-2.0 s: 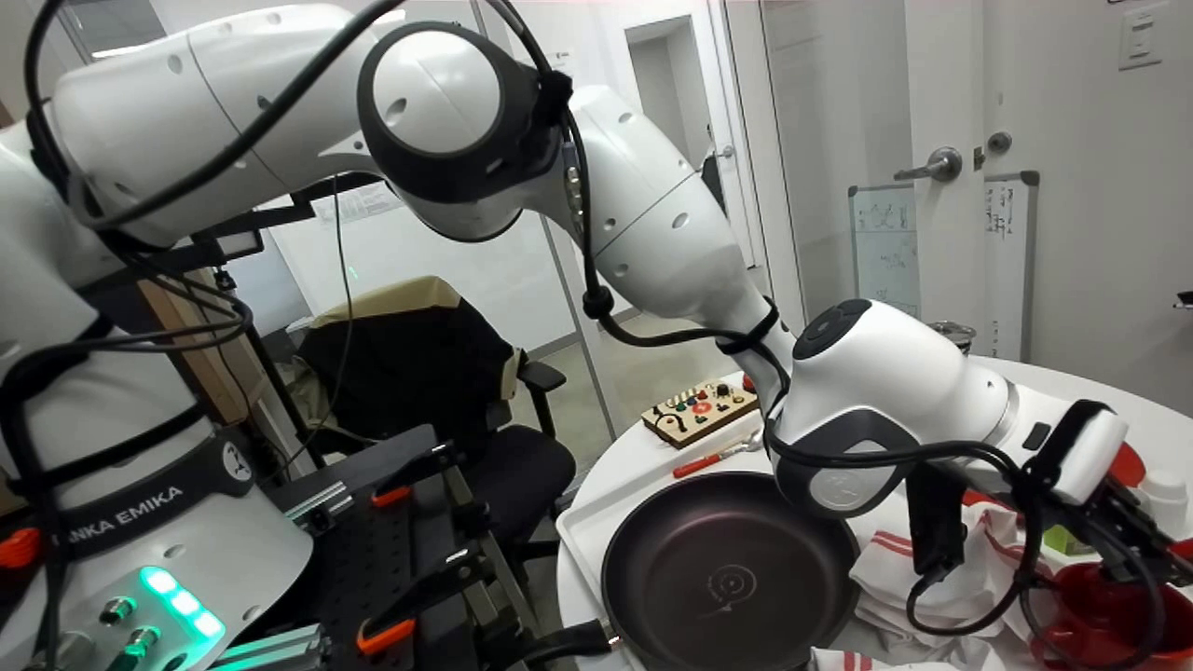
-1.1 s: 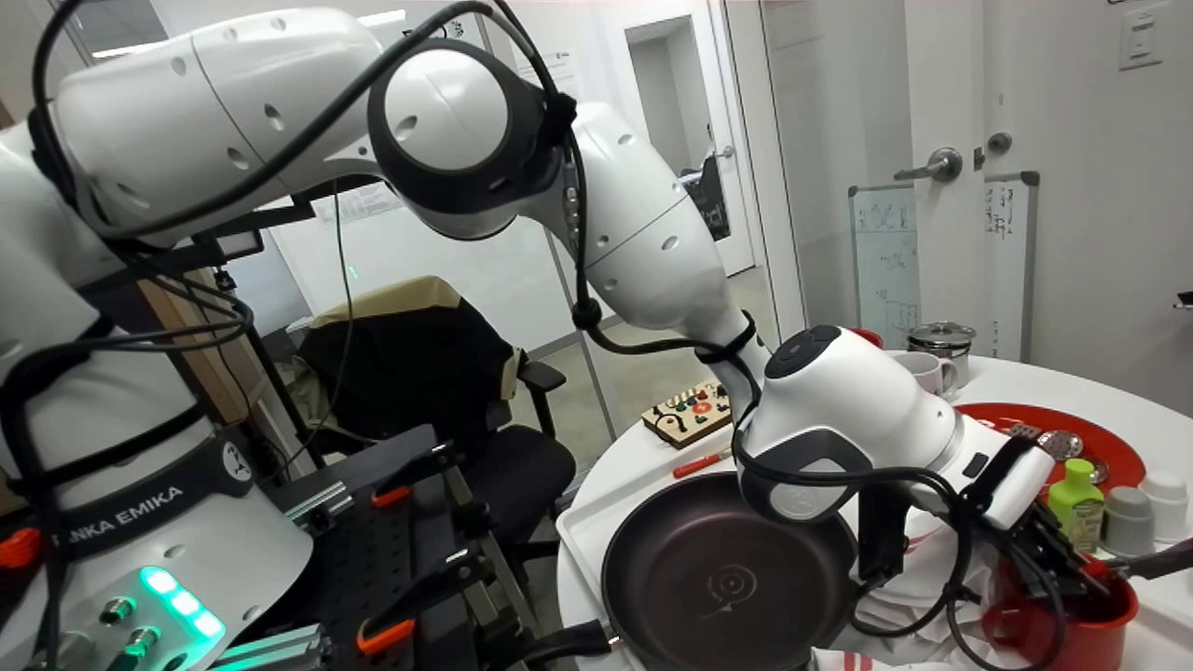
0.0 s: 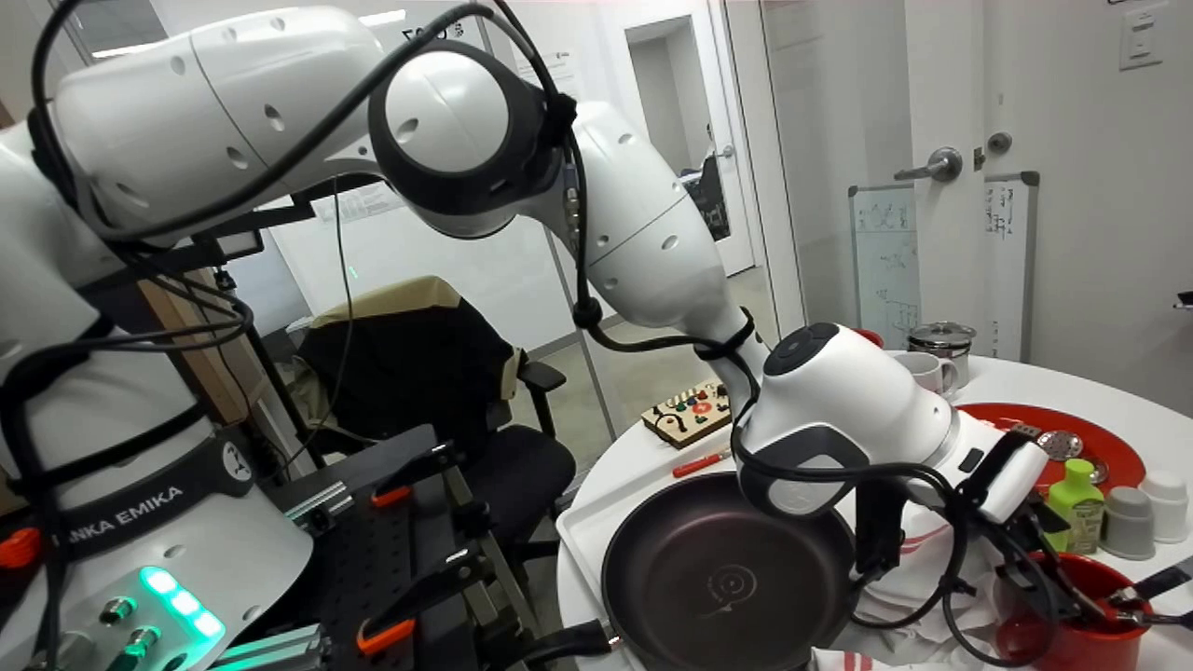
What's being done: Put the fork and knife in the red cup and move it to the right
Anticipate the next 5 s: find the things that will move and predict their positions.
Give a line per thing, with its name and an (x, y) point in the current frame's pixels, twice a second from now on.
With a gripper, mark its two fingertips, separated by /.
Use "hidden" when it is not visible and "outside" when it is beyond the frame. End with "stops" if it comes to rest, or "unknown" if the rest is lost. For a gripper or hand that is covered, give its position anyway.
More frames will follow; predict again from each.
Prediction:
gripper: (1088, 608)/(1055, 526) (1066, 572)/(1030, 499) (1092, 523)/(1048, 454) (1047, 505)/(1000, 435) (1026, 557)/(978, 478) (1016, 575)/(966, 493) (1031, 573)/(974, 493) (1048, 523)/(983, 455) (1052, 515)/(987, 453) (1082, 550)/(1013, 481) (1071, 573)/(1006, 503)

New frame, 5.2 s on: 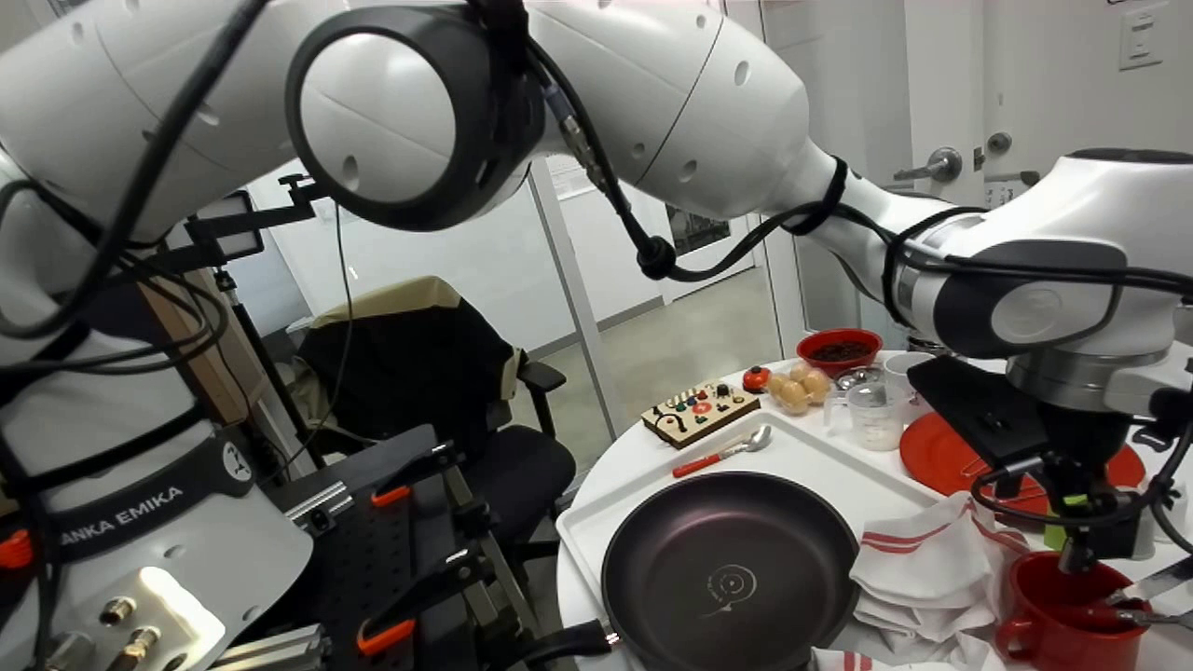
gripper: (1071, 571)/(1006, 502) (1075, 568)/(1010, 499) (1053, 561)/(997, 492) (1029, 562)/(978, 494) (1040, 567)/(988, 496) (1057, 568)/(1004, 495) (1083, 592)/(1026, 512) (1055, 553)/(1001, 480) (1036, 519)/(985, 452) stops

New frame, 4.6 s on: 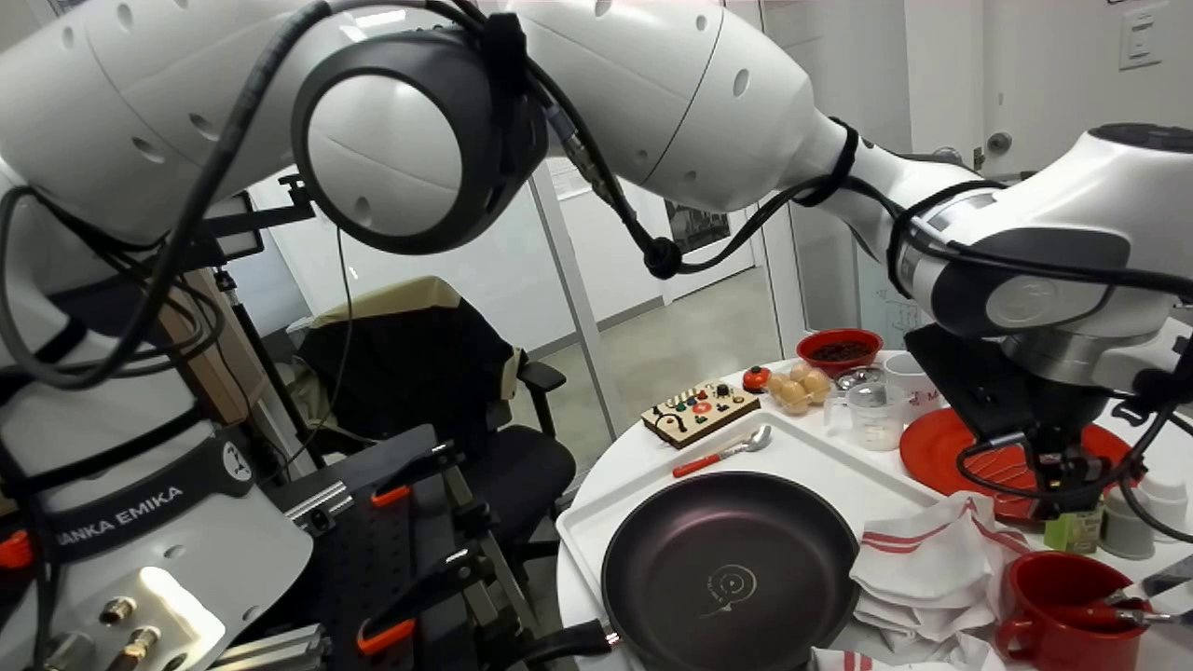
red cup: (1074, 615) (1074, 615) (1074, 615) (1074, 615) (1074, 615) (1074, 615) (1075, 616) (1083, 619) (1100, 621) (1127, 623) (1152, 624)
fork with red handle: (1130, 617) (1130, 617) (1130, 617) (1130, 617) (1130, 617) (1130, 617) (1132, 619) (1140, 625) (1155, 630) (1163, 632) hidden
knife with red handle: (1135, 593) (1135, 593) (1135, 593) (1135, 593) (1135, 593) (1135, 593) (1138, 594) (1147, 599) (1159, 601) (1165, 602) hidden
white towel with red stripes: (938, 567) (938, 567) (938, 567) (938, 567) (938, 567) (938, 567) (938, 567) (941, 569) (948, 572) (961, 575) (972, 578)
gripper: (1037, 519)/(985, 453) (1039, 530)/(988, 462) (1061, 573)/(1005, 497) (1082, 598)/(1021, 518) (1067, 600)/(1009, 523) (1058, 605)/(1001, 529) (1062, 611)/(1010, 542) (1049, 594)/(1030, 569) (1072, 588)/(1065, 580) (1110, 592)/(1103, 584) (1150, 594)/(1141, 586)

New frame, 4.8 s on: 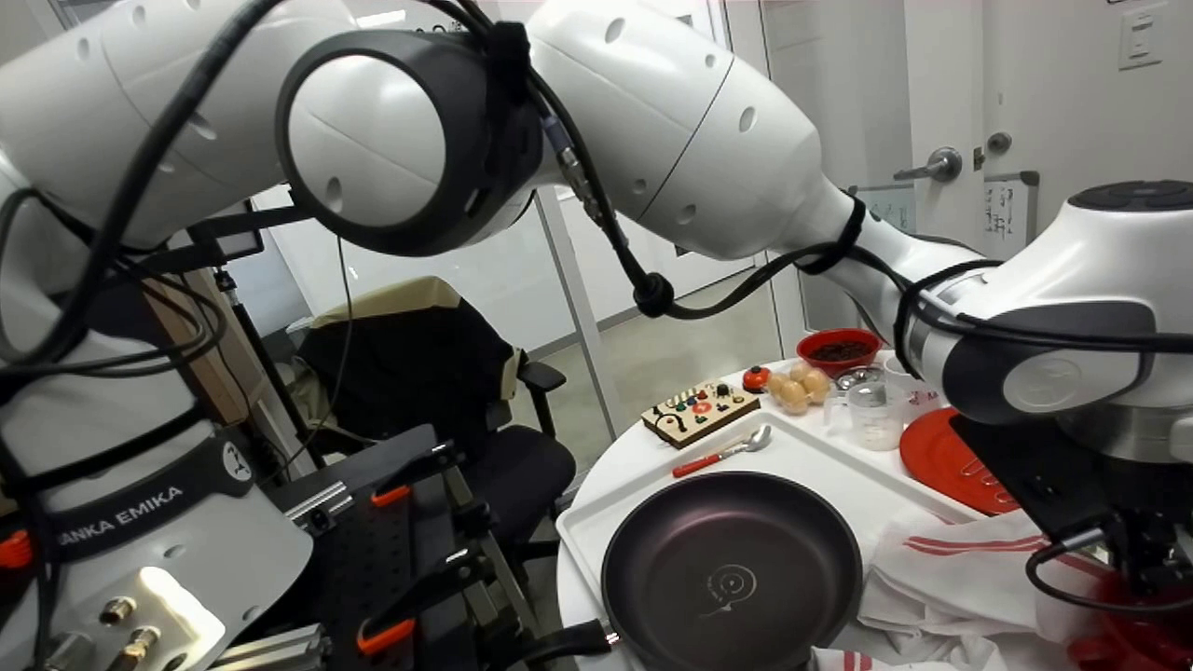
red cup: (1150, 624) (1155, 623) (1150, 618) (1092, 592) (1038, 562) (981, 529) (941, 498) (916, 479) (892, 462) (862, 447) (829, 433)
fork with red handle: hidden hidden (1180, 627) (1141, 607) (1077, 565) (1006, 509) (947, 477) (911, 457) (879, 438) (848, 422) (820, 408)
knife with red handle: hidden hidden hidden (1149, 571) (1102, 512) (1018, 463) hidden hidden (850, 408) (819, 397) (793, 392)
white towel with red stripes: (971, 576) (974, 582) (974, 588) (961, 586) (951, 581) (944, 572) (938, 567) (933, 563) (929, 560) (922, 557) (913, 553)
gripper: (1135, 593)/(1127, 585) (1165, 597)/(1155, 589) (1107, 585)/(1097, 579) (1038, 560)/(1028, 556) (987, 532)/(978, 530) (926, 506)/(918, 506) (888, 484)/(881, 486) (871, 470)/(865, 473) (850, 461)/(844, 464) (824, 451)/(819, 455) (794, 438)/(791, 442)

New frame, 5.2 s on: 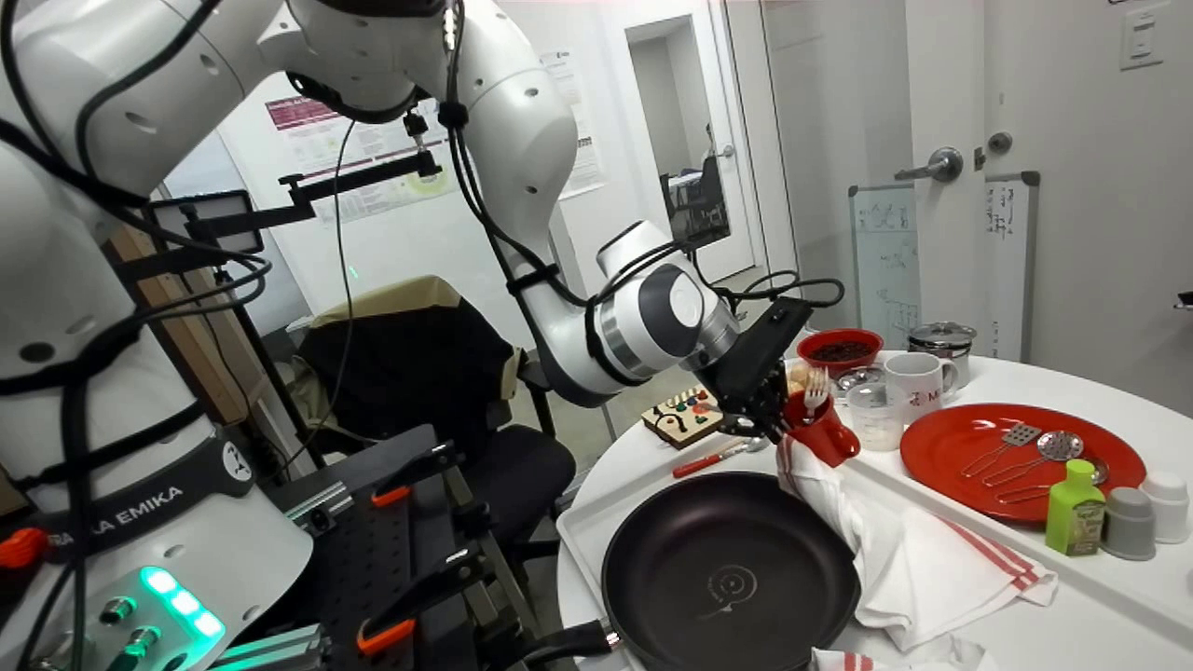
red cup: (818, 429) (787, 429) (764, 434) (761, 436) (762, 433) (762, 429) (775, 449) stops
fork with red handle: (811, 403) (783, 403) (762, 410) (760, 411) (760, 409) (761, 404) (773, 435) stops
knife with red handle: (785, 391) (784, 394) (777, 401) (776, 405) (778, 403) (782, 397) (796, 429) stops
gripper: (785, 436)/(782, 441) (759, 436)/(757, 441) (741, 441)/(740, 445) (737, 443)/(735, 447) (736, 440)/(735, 444) (739, 433)/(737, 437) (747, 417)/(734, 440) (754, 405)/(731, 447) stops

